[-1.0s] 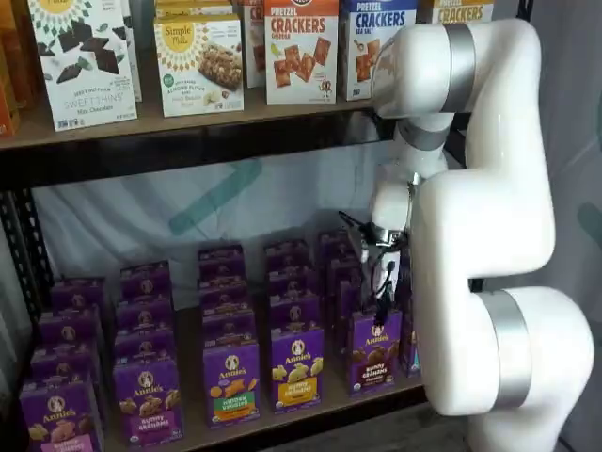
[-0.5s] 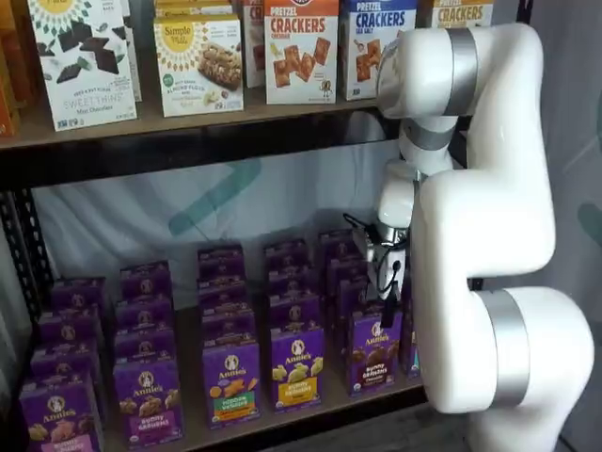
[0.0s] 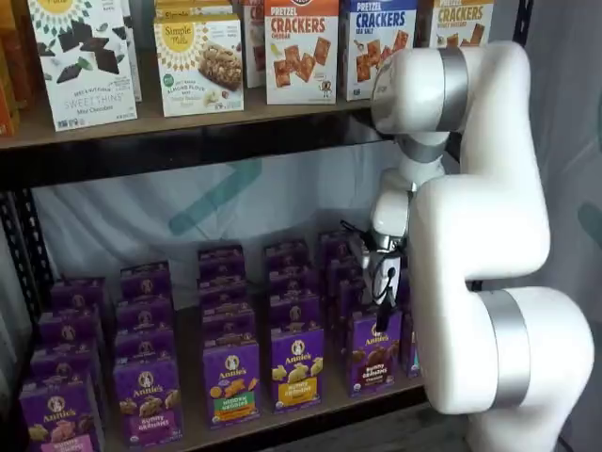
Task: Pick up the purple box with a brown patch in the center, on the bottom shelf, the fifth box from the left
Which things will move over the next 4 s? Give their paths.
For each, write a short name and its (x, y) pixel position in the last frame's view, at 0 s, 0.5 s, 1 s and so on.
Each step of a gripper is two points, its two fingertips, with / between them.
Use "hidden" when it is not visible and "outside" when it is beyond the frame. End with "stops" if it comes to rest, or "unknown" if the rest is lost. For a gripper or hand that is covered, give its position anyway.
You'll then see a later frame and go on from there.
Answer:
purple box with brown patch: (374, 353) (374, 353) (374, 353) (374, 353) (374, 354) (375, 354) (380, 354) (387, 354) (394, 355)
robot gripper: (380, 331)/(373, 311) (378, 342)/(372, 320) (377, 344)/(371, 322) (377, 343)/(371, 323) (375, 344)/(370, 328) (373, 344)/(369, 330) (377, 342)/(373, 329) (384, 341)/(380, 328) (391, 340)/(387, 327)

